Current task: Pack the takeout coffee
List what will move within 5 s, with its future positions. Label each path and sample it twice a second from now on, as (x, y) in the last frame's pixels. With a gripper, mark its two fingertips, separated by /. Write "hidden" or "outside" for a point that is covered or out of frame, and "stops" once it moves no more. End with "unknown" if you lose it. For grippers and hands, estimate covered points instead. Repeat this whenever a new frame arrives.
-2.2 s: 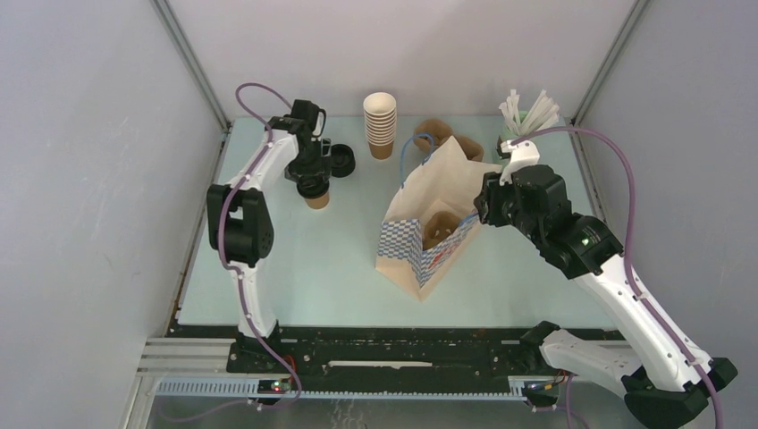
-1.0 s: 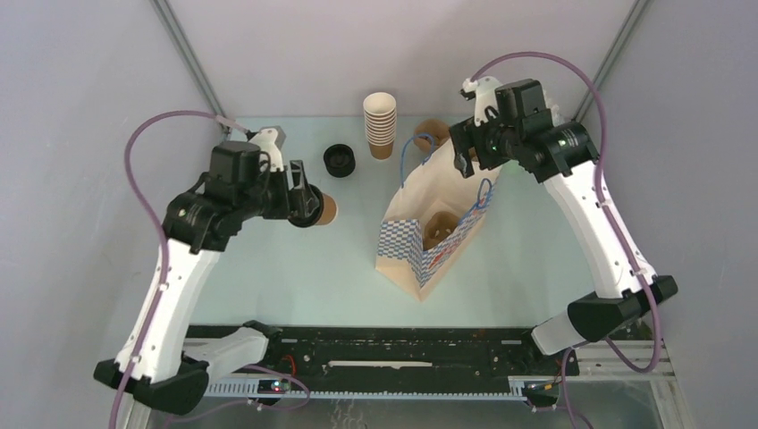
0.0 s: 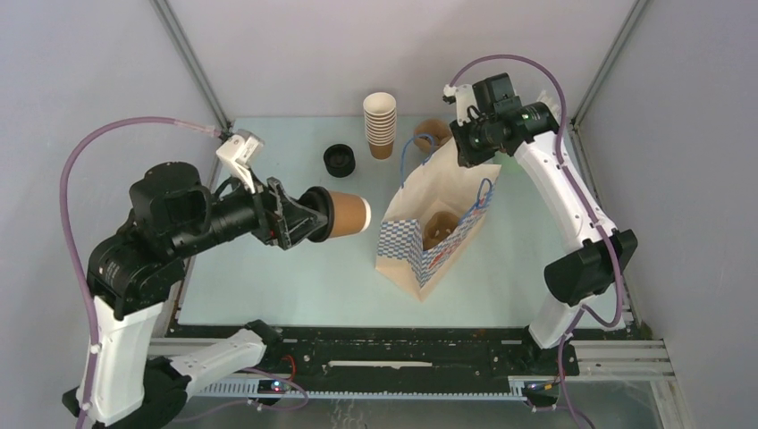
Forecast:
brown coffee cup with black lid: (335, 214) (386, 207) (437, 200) (431, 193) hidden hidden hidden hidden hidden (425, 214) (424, 215)
checkered paper bag with blue handles: (434, 220) (429, 217) (424, 213) (429, 215) (424, 217) (420, 219) stops
brown pulp cup carrier: (436, 235) (431, 233) (426, 231) (430, 232) (431, 231) (426, 234) (421, 237) stops
robot's left gripper: (307, 203)/(328, 215) (388, 177)/(412, 193) (409, 183)/(435, 202) (402, 175)/(431, 193) (415, 182)/(442, 201) (416, 199)/(441, 219) stops
robot's right gripper: (462, 163)/(464, 161) (461, 149)/(461, 149) (456, 160)/(456, 160) (455, 157)/(455, 157) (451, 158)/(451, 158) (441, 161)/(441, 161) (438, 162)/(438, 162) (435, 163)/(435, 163) (439, 164)/(439, 164) stops

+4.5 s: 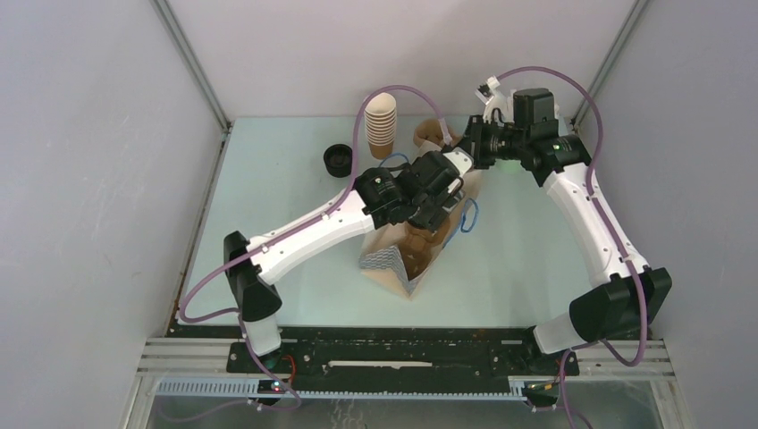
brown coffee cup with black lid: (425, 214) (424, 215) (422, 216) (421, 217) (420, 213) (427, 220) (425, 222) (419, 227) (413, 232) (407, 234) (403, 230)
brown pulp cup carrier: (422, 241) (422, 241) (422, 241) (422, 241) (418, 241) (418, 243) (415, 243) (413, 243) (411, 243) (410, 243) (403, 240)
robot's left gripper: (415, 197)/(437, 216) (416, 198)/(438, 216) (417, 201)/(438, 218) (415, 202)/(437, 220) (413, 198)/(435, 216) (424, 204)/(445, 221) (423, 207)/(443, 225) (425, 210)/(444, 227) (407, 224)/(425, 242) (404, 225)/(423, 244) (400, 221)/(419, 239)
robot's right gripper: (440, 162)/(440, 162) (441, 161)/(441, 161) (444, 162)/(444, 162) (443, 164)/(443, 164) (439, 164)/(439, 164) (449, 163)/(449, 163) (449, 172)/(449, 172) (449, 175)/(449, 175) (446, 162)/(467, 169) (457, 178)/(476, 176) (444, 175)/(448, 174)

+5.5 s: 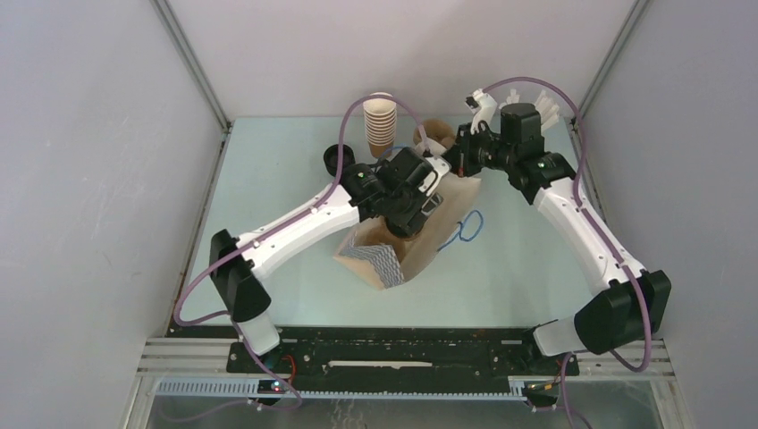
checkered paper bag with blue handles: (407, 219) (399, 215) (394, 211) (393, 206) (392, 203) (387, 204) (385, 204) (381, 199) (379, 188) (381, 183) (382, 182)
brown pulp cup carrier: (391, 236) (381, 229) (378, 226) (379, 225) (379, 225) (376, 226) (375, 225) (373, 221) hidden hidden hidden
robot's left gripper: (396, 207)/(417, 224) (383, 196)/(404, 213) (377, 192)/(399, 208) (383, 186)/(405, 201) (386, 187)/(407, 202) (387, 192)/(408, 206) (390, 197)/(411, 212) (386, 196)/(407, 209) (381, 197)/(400, 211) stops
robot's right gripper: (437, 162)/(437, 162) (424, 156)/(424, 156) (426, 159)/(426, 159) (427, 159)/(427, 159) (429, 163)/(429, 163) (427, 165)/(427, 165) (432, 169)/(432, 169) (427, 162)/(437, 163) (442, 124)/(473, 126) (457, 141)/(489, 141) (458, 147)/(491, 148)

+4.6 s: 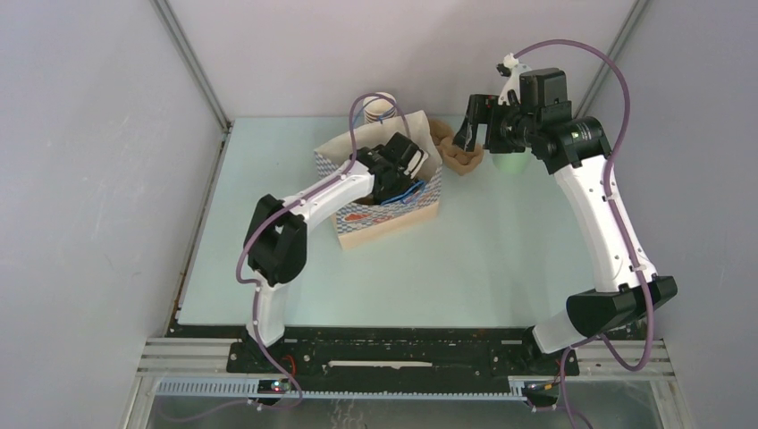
checkered paper bag with blue handles: (381, 182) (383, 181) (383, 181) (385, 188) (385, 188) (385, 188) (385, 188) (386, 192) (391, 200) stops
robot's left gripper: (378, 195)/(397, 209) (380, 194)/(398, 208) (377, 191)/(398, 206) (369, 187)/(397, 203) (364, 174)/(396, 187) (319, 155)/(353, 153) (310, 172)/(340, 160) (319, 172)/(330, 169) (336, 191)/(336, 191) (353, 209)/(353, 209) (353, 209)/(353, 209)
robot's right gripper: (457, 141)/(489, 141) (457, 150)/(490, 150) (452, 155)/(484, 154) (446, 160)/(477, 159) (441, 160)/(472, 159) (425, 152)/(456, 149) (404, 144)/(431, 136) (421, 152)/(423, 151) (435, 175)/(435, 175) (435, 188)/(435, 188) (439, 173)/(463, 166)

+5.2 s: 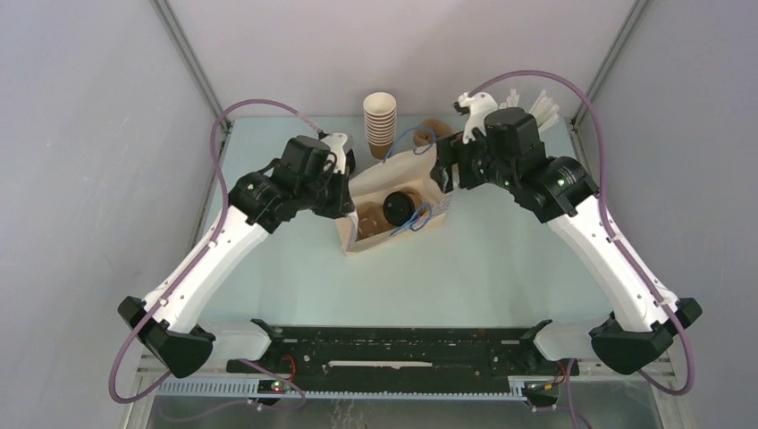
robot's left gripper: (353, 208)/(353, 208) (361, 207)/(361, 207) (366, 221)/(366, 221) (375, 230)/(375, 230) (372, 229)/(372, 229) (369, 229)/(369, 229) (369, 229)/(369, 229) (368, 228)/(368, 228) stops
robot's right gripper: (432, 174)/(460, 163) (381, 210)/(391, 203) (406, 235)/(413, 231) (392, 221)/(410, 212) (388, 209)/(412, 196) (390, 213)/(418, 196) (392, 220)/(420, 201) (390, 235)/(410, 213) (400, 232)/(412, 204) (409, 232)/(409, 198) (401, 228)/(394, 195)

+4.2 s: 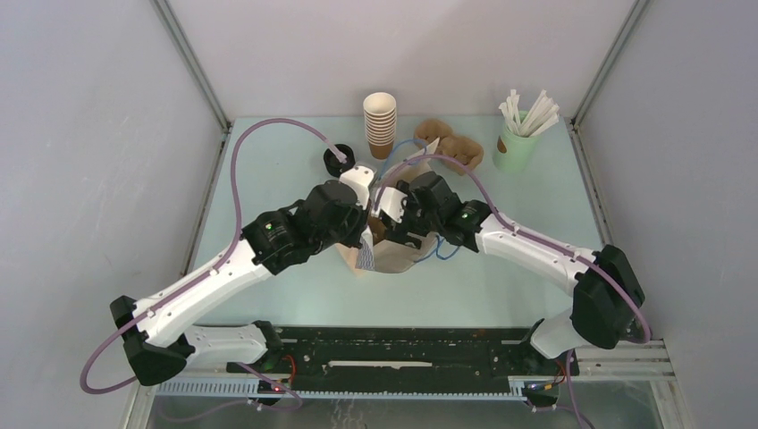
robot's right gripper: (401, 233)/(409, 202) (406, 232)/(402, 199) (402, 229)/(395, 197) (401, 224)/(394, 192) (399, 223)/(393, 191) (393, 225)/(391, 193) (390, 220)/(389, 188) (390, 223)/(388, 191) (388, 221)/(385, 189) stops

